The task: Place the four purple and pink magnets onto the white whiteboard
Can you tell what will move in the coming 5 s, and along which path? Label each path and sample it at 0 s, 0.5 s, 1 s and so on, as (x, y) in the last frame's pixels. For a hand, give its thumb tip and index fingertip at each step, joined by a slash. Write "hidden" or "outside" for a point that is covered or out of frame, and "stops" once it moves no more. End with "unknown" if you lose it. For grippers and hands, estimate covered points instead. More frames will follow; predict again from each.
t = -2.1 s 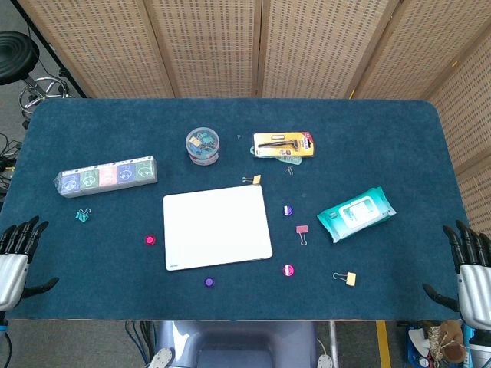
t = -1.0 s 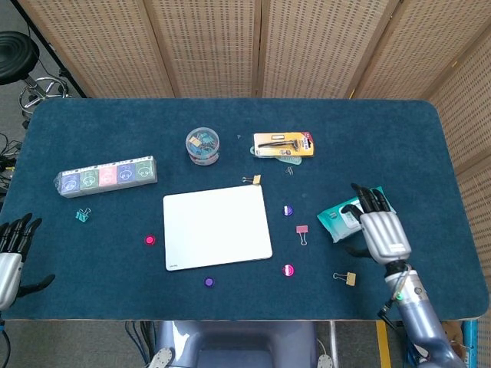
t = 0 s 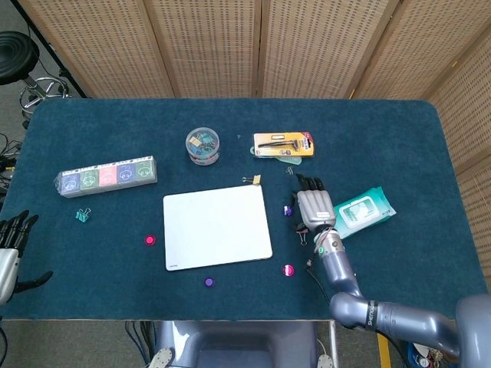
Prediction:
purple round magnet: (288, 210) (288, 210) (288, 210) (288, 210) (288, 210) (287, 210) (270, 210) (244, 215) (239, 218) stops
left robot hand: (52, 272)/(38, 215) (52, 271)/(37, 215) (51, 270)/(35, 213) (50, 269)/(34, 212) stops
right robot hand: (295, 226)/(292, 205) (291, 224)/(287, 204) (289, 221)/(286, 204) (289, 218)/(287, 204) (290, 217)/(288, 205) (289, 217)/(288, 204) (273, 217)/(271, 204) (246, 222)/(245, 209) (250, 233)/(246, 210) (266, 250)/(258, 215) (287, 277)/(279, 248)

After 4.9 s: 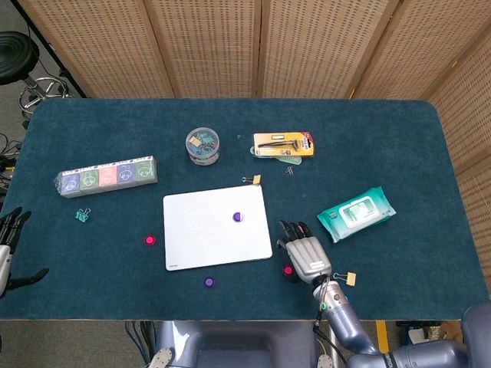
pink round magnet: (288, 270) (288, 270) (288, 270) (288, 270) (279, 265) (247, 252) (233, 251) stops
left robot hand: (48, 269)/(31, 212) (48, 270)/(31, 212) (48, 270)/(31, 212) (48, 270)/(31, 212) (48, 270)/(31, 212) (49, 271)/(32, 213) (49, 271)/(32, 213) (45, 270)/(27, 212) (50, 270)/(32, 212) (58, 271)/(44, 214) (105, 274)/(117, 219)
right robot hand: (286, 276)/(278, 246) (289, 279)/(282, 255) (290, 277)/(286, 260) (290, 277)/(288, 264) (282, 271)/(280, 258) (250, 259)/(248, 245) (236, 259)/(235, 245) (232, 260)/(228, 239) (253, 251)/(247, 223) (301, 240)/(296, 204) (381, 268)/(386, 221)

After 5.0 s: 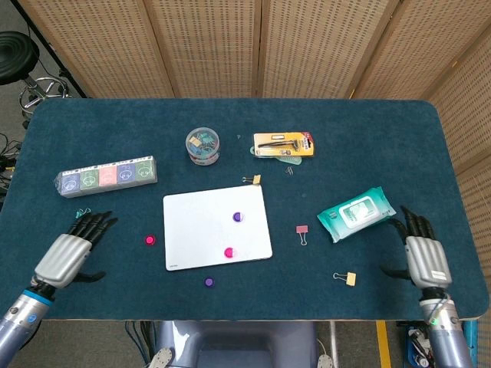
purple round magnet: (209, 282) (209, 282) (209, 282) (209, 282) (209, 282) hidden (209, 282) hidden (200, 255) (193, 230) (186, 218)
left robot hand: (105, 274)/(117, 219) (144, 284)/(170, 247) (175, 289)/(197, 263) (197, 291)/(216, 273) (205, 288)/(223, 272) (206, 288)/(224, 274) (206, 288)/(221, 274) (205, 284)/(218, 270) (198, 268)/(209, 254) (191, 238)/(198, 226) (185, 226)/(191, 214)
right robot hand: (381, 268)/(386, 221) (406, 279)/(417, 233) (409, 280)/(421, 233) (410, 280)/(423, 233) (411, 279)/(424, 232) (414, 278)/(427, 232) stops

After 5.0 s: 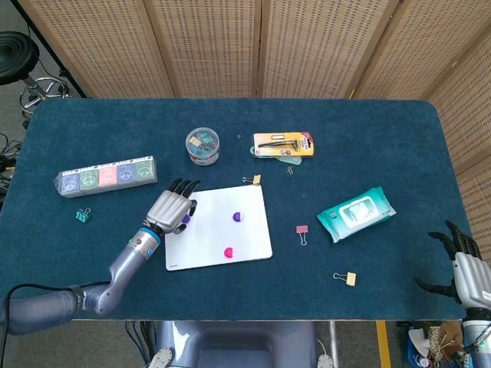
purple round magnet: (186, 219) (192, 213) (197, 215) stops
pink round magnet: hidden hidden hidden (150, 240) (150, 240) (150, 240) (150, 240) (150, 240) (150, 240) (151, 239) (160, 235)
left robot hand: (184, 226)/(190, 215) (191, 222)/(198, 209) (196, 222)/(206, 204) (173, 227)/(184, 210) (150, 248)/(165, 226) (145, 250)/(157, 227) (147, 250)/(157, 228) (147, 248)/(154, 233) (147, 246)/(153, 234) (148, 245)/(154, 234) (157, 241)/(163, 228)

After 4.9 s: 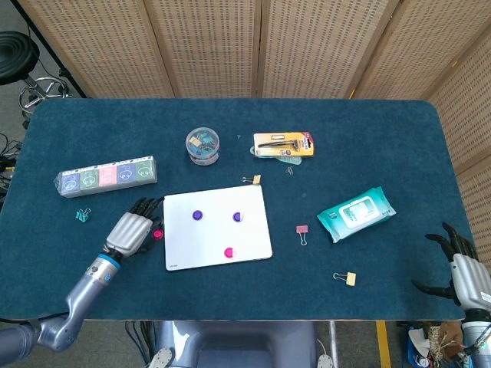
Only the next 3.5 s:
pink round magnet: (157, 234) (176, 239) (180, 243) (180, 241) (184, 241) (187, 244) stops
left robot hand: (154, 241)/(160, 228) (173, 245)/(181, 233) (176, 249)/(184, 237) (176, 247)/(184, 236) (181, 248)/(189, 236) (184, 249)/(192, 238) (184, 249)/(194, 237) (180, 245)/(193, 224)

